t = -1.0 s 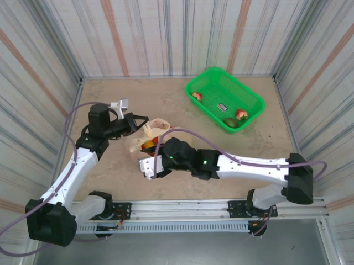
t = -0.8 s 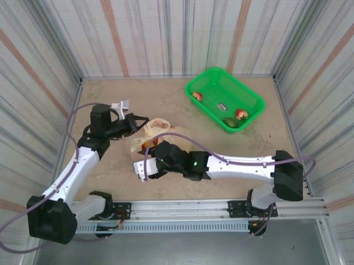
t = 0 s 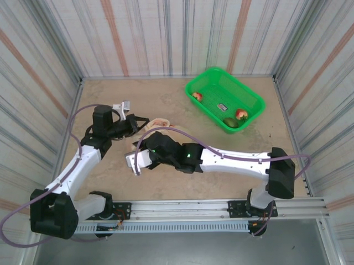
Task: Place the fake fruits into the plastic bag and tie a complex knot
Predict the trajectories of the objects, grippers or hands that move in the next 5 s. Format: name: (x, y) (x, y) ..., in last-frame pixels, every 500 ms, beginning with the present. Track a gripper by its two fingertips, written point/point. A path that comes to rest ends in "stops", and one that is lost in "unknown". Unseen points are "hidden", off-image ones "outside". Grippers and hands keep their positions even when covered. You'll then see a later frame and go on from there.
translucent plastic bag of fruit: (157, 145) (157, 145) (158, 146) (159, 147) (159, 147) (159, 147) (158, 147) (158, 146) (159, 145) (171, 143) (174, 144)
robot's left gripper: (149, 121)/(149, 121) (148, 121)/(148, 121) (141, 124)/(142, 124) (136, 123)/(136, 123) (147, 115)/(147, 115) (146, 123)/(149, 122) (143, 126)/(150, 123) (148, 125)/(148, 125) (129, 121)/(129, 121) (124, 124)/(124, 124) (128, 126)/(128, 126)
robot's right gripper: (138, 154)/(135, 144) (141, 151)/(141, 151) (167, 156)/(167, 155) (184, 158)/(184, 158) (181, 155)/(181, 155) (172, 151)/(172, 151) (171, 152)/(171, 152) (170, 152)/(170, 152) (194, 138)/(194, 138) (215, 131)/(215, 131) (220, 134)/(220, 134)

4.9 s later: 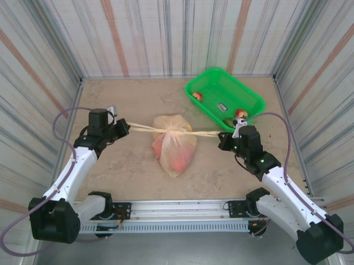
green plastic basket: (225, 99) (225, 99) (225, 99) (225, 97) (228, 88) stops
red fake strawberry: (197, 97) (197, 97) (197, 97) (198, 96) (201, 91) stops
red fake strawberry: (241, 115) hidden hidden (241, 115) hidden (253, 91) stops
dark green fake avocado: (231, 123) (231, 123) (231, 123) (231, 123) hidden (247, 98) stops
robot's left gripper: (127, 125)/(127, 125) (128, 120)/(136, 118) (116, 119)/(135, 120) (119, 121)/(139, 126) (123, 118)/(141, 125) (111, 123)/(130, 127) (108, 127)/(126, 128) (112, 127)/(131, 129) (110, 121)/(128, 122) stops
robot's right gripper: (221, 134)/(221, 134) (215, 126)/(226, 126) (223, 127)/(243, 127) (228, 142)/(248, 148) (236, 111)/(253, 117) (223, 116)/(243, 115) (235, 124)/(253, 125) (228, 127)/(247, 126) (235, 119)/(253, 120) stops

